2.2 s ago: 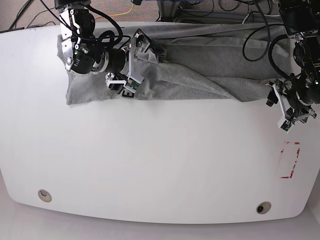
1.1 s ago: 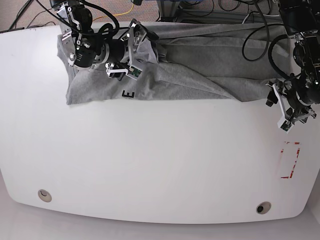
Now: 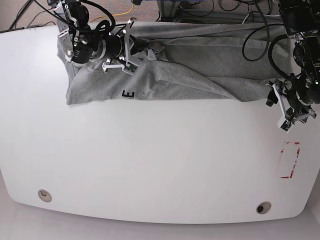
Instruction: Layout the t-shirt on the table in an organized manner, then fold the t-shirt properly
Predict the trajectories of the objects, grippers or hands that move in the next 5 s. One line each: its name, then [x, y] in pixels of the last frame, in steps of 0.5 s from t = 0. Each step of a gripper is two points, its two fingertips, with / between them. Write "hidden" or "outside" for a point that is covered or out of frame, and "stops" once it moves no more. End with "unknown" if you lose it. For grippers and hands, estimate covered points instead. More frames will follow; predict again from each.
grey t-shirt: [174, 64] [174, 63] [173, 62] [172, 60] [172, 59] [172, 59] [172, 59] [172, 65] [171, 88] [168, 90] [166, 93]
robot's left gripper: [282, 117]/[267, 107] [283, 117]/[268, 107] [283, 117]/[268, 107] [283, 117]/[268, 107] [284, 119]/[269, 109] [275, 98]/[260, 86] [269, 63]/[266, 60] [273, 65]/[270, 63] [267, 88]/[264, 85] [263, 89]/[261, 86] [298, 123]/[280, 109]
robot's right gripper: [145, 47]/[144, 47] [131, 44]/[131, 44] [126, 38]/[125, 39] [121, 32]/[117, 37] [112, 34]/[97, 47] [113, 73]/[103, 80] [118, 63]/[118, 63] [113, 63]/[112, 64] [105, 88]/[104, 88] [97, 92]/[96, 92] [95, 93]/[94, 93]

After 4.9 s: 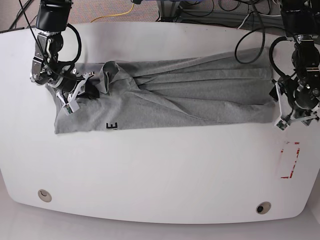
robot's left gripper: [291, 116]/[275, 102] [290, 135]/[272, 126] [273, 133]/[255, 127] [267, 127]/[251, 122] [271, 122]/[258, 118] [267, 121]/[259, 118] [268, 121]/[259, 118] [271, 125]/[258, 120] [273, 127]/[260, 122] [270, 127]/[257, 121] [270, 124]/[258, 119]

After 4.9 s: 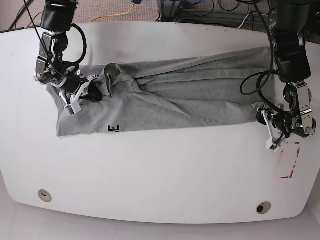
robot's left gripper: [270, 125]/[257, 119] [270, 122]/[258, 116] [270, 122]/[258, 116] [268, 121]/[260, 117] [264, 118]/[263, 117] [268, 113]/[266, 112] [272, 101]/[271, 99] [282, 95]/[281, 94] [285, 88]/[284, 87] [311, 92]/[295, 82] [290, 93]/[274, 86]

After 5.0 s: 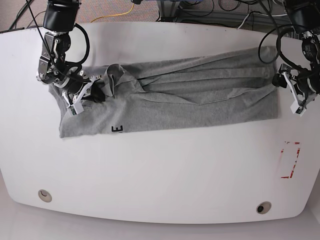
grey t-shirt: [169, 94] [169, 94] [169, 94] [169, 94] [169, 94] [168, 94] [165, 95] [158, 97] [151, 98] [141, 99] [134, 100]
robot's left gripper: [290, 93]/[274, 86] [288, 85]/[274, 83] [278, 88]/[264, 85] [270, 91]/[256, 88] [267, 89]/[253, 85] [261, 88]/[249, 84] [248, 84]/[245, 83] [248, 90]/[246, 89] [218, 104]/[216, 102] [181, 109]/[179, 108] [160, 114]/[158, 112]

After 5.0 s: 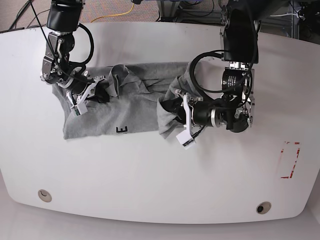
robot's left gripper: [160, 114]/[158, 112] [144, 118]/[141, 114] [141, 135]/[132, 123] [151, 147]/[143, 136] [183, 128]/[175, 118] [191, 112]/[182, 104] [186, 112]/[177, 103] [186, 119]/[175, 114] [196, 126]/[185, 124] [201, 125]/[188, 121] [198, 122]/[185, 118]
robot's right gripper: [106, 95]/[106, 95] [106, 95]/[106, 95] [106, 95]/[106, 95] [109, 95]/[109, 95] [110, 95]/[110, 95] [112, 95]/[111, 96] stops

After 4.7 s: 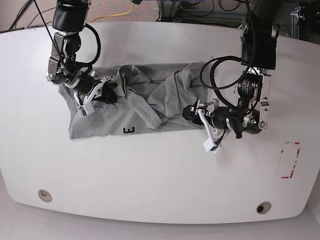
robot's left gripper: [197, 123]/[185, 119] [200, 122]/[187, 118] [198, 115]/[185, 112] [193, 115]/[182, 109] [190, 114]/[179, 108] [180, 111]/[169, 105] [174, 108]/[170, 106] [155, 108]/[152, 106] [136, 102]/[133, 99] [176, 125]/[164, 121] [191, 127]/[178, 122]

